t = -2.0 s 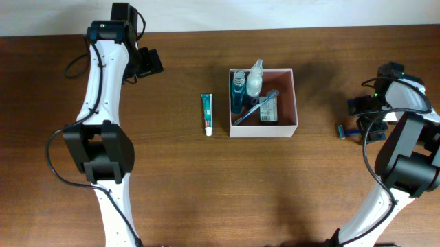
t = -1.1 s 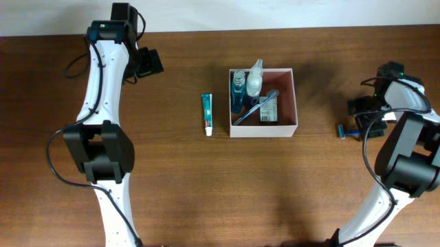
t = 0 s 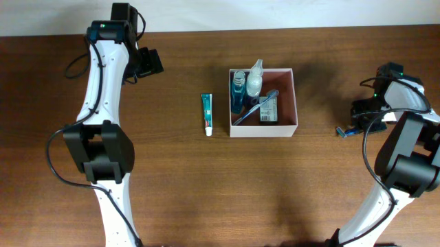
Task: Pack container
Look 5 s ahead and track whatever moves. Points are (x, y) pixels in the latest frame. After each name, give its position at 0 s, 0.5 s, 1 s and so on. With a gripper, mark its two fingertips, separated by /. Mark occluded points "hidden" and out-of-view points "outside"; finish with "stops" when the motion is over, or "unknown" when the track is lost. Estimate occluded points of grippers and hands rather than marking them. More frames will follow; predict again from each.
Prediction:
blue razor: (353, 130) (353, 130) (343, 107) (332, 85) (311, 77) (282, 90) (281, 98) (281, 105) stops
robot's right gripper: (354, 129)/(355, 132) (355, 131)/(355, 131) (352, 123)/(352, 124) (352, 75)/(352, 75) (300, 73)/(300, 73) (282, 85)/(283, 85) (277, 94)/(285, 97) (274, 87)/(294, 96) (341, 56)/(365, 75) (412, 75)/(439, 102) (417, 92)/outside

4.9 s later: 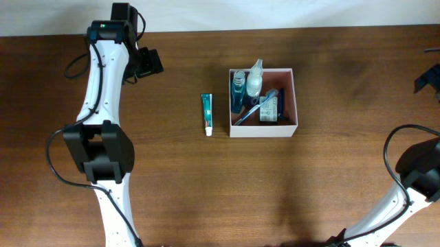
robot's left gripper: (126, 83)/(156, 73) (128, 91)/(158, 82) (164, 90)/(197, 88) (168, 93)/(201, 91) (186, 105)/(217, 106) (188, 115)/(218, 115) (190, 113)/(219, 111) (190, 120)/(218, 118) (191, 120)/(219, 118) (197, 119)/(214, 117) (201, 118)/(210, 118)

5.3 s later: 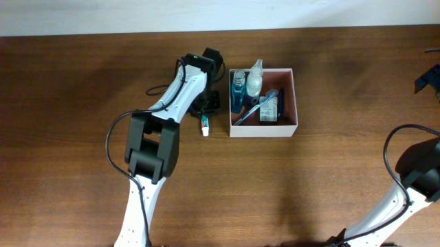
teal toothpaste tube: (204, 115) (182, 115) (171, 77) (205, 63) (248, 73) (265, 84) (273, 89) hidden (275, 107) (285, 104) (285, 104)
robot's left gripper: (202, 118)/(207, 118) (183, 118)/(186, 117) (168, 76)/(172, 75) (199, 51)/(204, 51) (253, 69)/(258, 70) (265, 77)/(270, 79) (278, 90)/(283, 93) (277, 95)/(284, 99) (272, 98)/(279, 102) (259, 90)/(287, 105) (231, 59)/(266, 72)

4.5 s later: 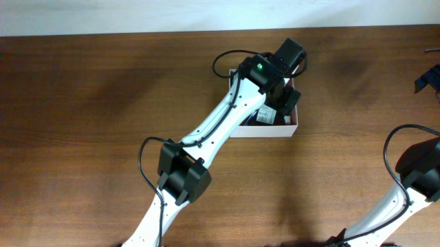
robot's left gripper: (259, 90)/(287, 105) (231, 59)/(266, 72) (202, 47)/(244, 59) (193, 68)/(234, 81) (192, 71)/(232, 84) (211, 44)/(247, 62) (175, 68)/(209, 81) (136, 98)/(174, 109) (127, 134)/(166, 146) (117, 144)/(158, 153) (112, 144)/(154, 152)

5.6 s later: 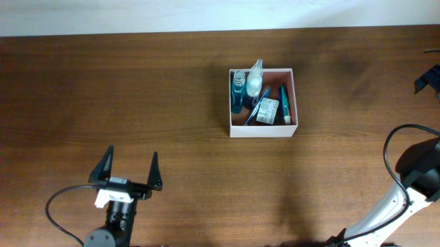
robot's left gripper: (112, 146)/(153, 151) (123, 155)/(159, 159) stops
robot's right gripper: (418, 93)/outside (418, 93)/outside (418, 93)/outside (418, 93)/outside (418, 93)/outside (418, 93)/outside (415, 83)/outside (420, 92)/outside (425, 108)/outside (360, 141)/(415, 135) (337, 146)/(385, 139)

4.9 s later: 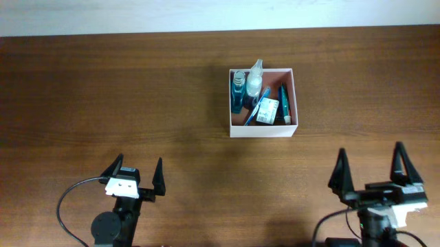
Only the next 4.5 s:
robot's right gripper: (344, 148)/(394, 142) (318, 144)/(358, 138) (312, 147)/(350, 141) (306, 153)/(342, 148) stops

